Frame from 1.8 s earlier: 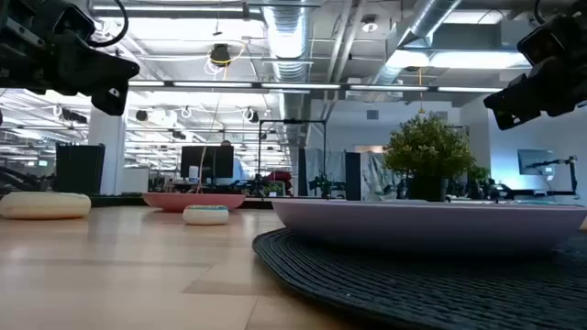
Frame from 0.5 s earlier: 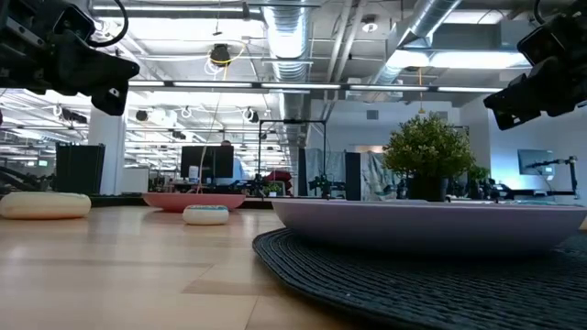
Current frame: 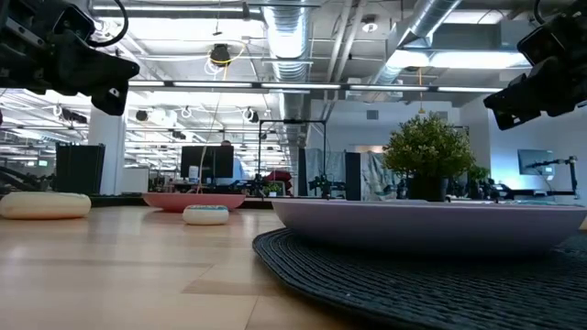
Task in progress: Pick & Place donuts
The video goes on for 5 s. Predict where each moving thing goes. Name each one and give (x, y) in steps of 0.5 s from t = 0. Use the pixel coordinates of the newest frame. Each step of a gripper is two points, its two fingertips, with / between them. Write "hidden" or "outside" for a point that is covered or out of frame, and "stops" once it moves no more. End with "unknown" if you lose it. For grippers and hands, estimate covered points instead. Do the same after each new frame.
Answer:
large cream donut: (45, 205) (45, 205) (45, 205) (45, 205) (45, 205) (45, 205) (45, 205) (45, 205) (42, 205) (38, 205) (103, 168)
robot's left gripper: (136, 71)/(136, 71) (140, 72)/(140, 72) (148, 75)/(148, 75) (168, 65)/(168, 65) (165, 84)/(165, 84) (76, 118)/(77, 117) (55, 172)/(60, 174) (46, 194)/(49, 200) (36, 208)/(36, 214) (32, 211)/(34, 215) (85, 183)/(94, 183)

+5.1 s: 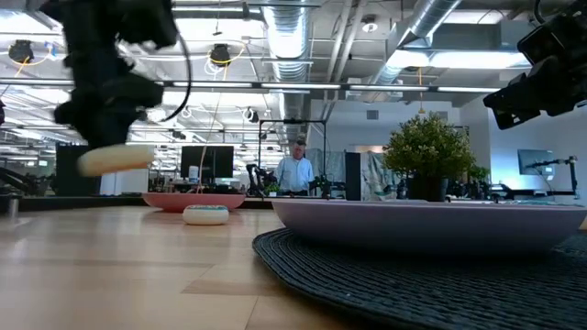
large cream donut: (116, 160) (197, 146) (198, 183) (197, 186) (198, 189) (198, 192) stops
robot's left gripper: (114, 168)/(124, 166) (188, 156)/(197, 154) (191, 187)/(197, 188) (187, 190)/(193, 190) (193, 189)/(199, 190) (188, 190)/(195, 191) (194, 166)/(201, 167) (244, 148)/(246, 147) (348, 84)/(348, 84) (339, 72)/(339, 72) (226, 46)/(226, 46)
robot's right gripper: (485, 105)/(485, 105) (485, 105)/(485, 105) (485, 104)/(485, 104) (485, 104)/(485, 104) (485, 104)/(485, 104) (485, 104)/(485, 104) (485, 104)/(485, 104) (485, 104)/(485, 104) (485, 104)/(485, 104) (483, 97)/(483, 97) (443, 65)/(443, 65)

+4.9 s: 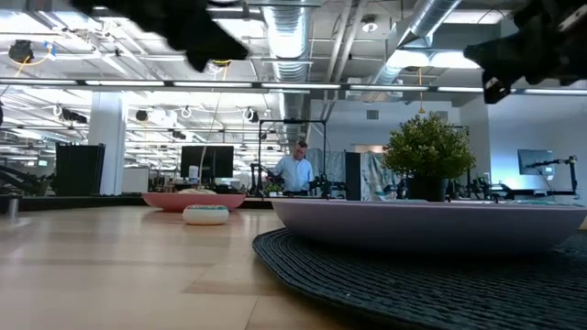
small donut with pale icing: hidden hidden hidden hidden hidden hidden hidden hidden hidden (382, 126) (400, 142)
robot's left gripper: (248, 53)/(248, 52) (180, 20)/(180, 20) (171, 41)/(171, 41) (172, 43)/(172, 43) (172, 44)/(172, 44) (172, 43)/(172, 43) (172, 44)/(172, 44) (172, 43)/(172, 43) (172, 43)/(172, 43) (172, 45)/(172, 45) (169, 60)/(169, 60)
robot's right gripper: (460, 58)/(460, 58) (412, 128)/(412, 128) (413, 170)/(428, 172) (392, 208)/(427, 207) (389, 212)/(420, 213) (390, 225)/(423, 223) (389, 218)/(417, 216) (392, 219)/(416, 218) (396, 215)/(415, 215) (370, 123)/(391, 141) (378, 136)/(417, 155)

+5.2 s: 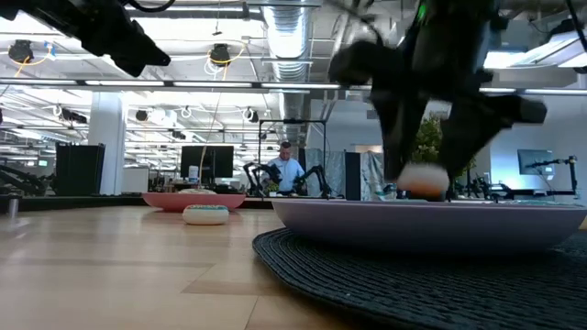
small donut with pale icing: (423, 181) (408, 208) (405, 214) stops
robot's left gripper: (170, 60)/(170, 60) (170, 59)/(170, 59) (174, 61)/(173, 59) (178, 60)/(170, 43) (184, 68)/(186, 55) (40, 95)/(60, 92) outside outside outside outside outside
robot's right gripper: (393, 183)/(433, 191) (388, 197)/(431, 202) (382, 140)/(425, 155) (415, 74)/(445, 98) (472, 131)/(488, 144) (479, 113)/(486, 124) (480, 110)/(486, 120) stops

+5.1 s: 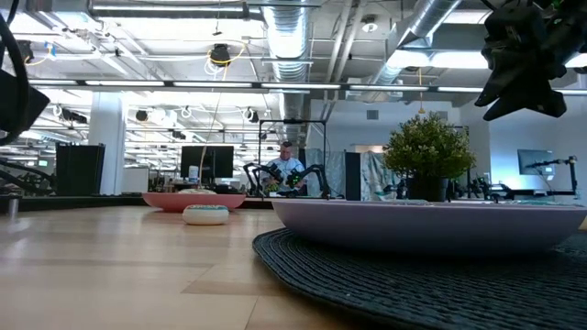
large donut with blue icing: hidden hidden (75, 136) (135, 166) (172, 185) (171, 189) (170, 192) (169, 194) stops
robot's left gripper: outside outside (140, 133)/(157, 125) (170, 163)/(181, 161) (159, 195)/(167, 196) (162, 195)/(170, 195) (161, 195)/(172, 195) (158, 171)/(174, 172) (194, 100)/(199, 99) (187, 45)/(187, 45) (185, 54)/(184, 54)
robot's right gripper: (478, 109)/(484, 119) (478, 109)/(484, 119) (477, 108)/(483, 118) (476, 108)/(483, 119) (469, 108)/(477, 118) (461, 103)/(468, 113) (459, 103)/(467, 112) (459, 103)/(467, 112) (459, 103)/(467, 112) (446, 96)/(453, 106) (356, 78)/(369, 95)

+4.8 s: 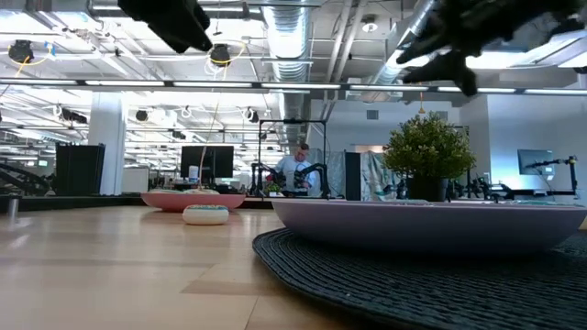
small donut with green icing: hidden hidden hidden hidden hidden hidden hidden hidden (410, 102) (435, 137) (461, 172)
robot's left gripper: (211, 46)/(211, 46) (153, 44)/(153, 44) (130, 35)/(130, 35) (125, 42)/(125, 42) (126, 42)/(126, 42) (126, 42)/(126, 42) (130, 43)/(130, 43) (164, 31)/(164, 31) (165, 23)/(165, 23) (160, 18)/(160, 18) (159, 16)/(159, 16)
robot's right gripper: (393, 67)/(399, 81) (310, 115)/(334, 130) (294, 184)/(325, 189) (302, 199)/(331, 201) (302, 212)/(331, 213) (309, 213)/(332, 214) (317, 181)/(338, 183) (352, 93)/(375, 101) (387, 111)/(424, 118) (455, 197)/(496, 191) (449, 204)/(488, 195)

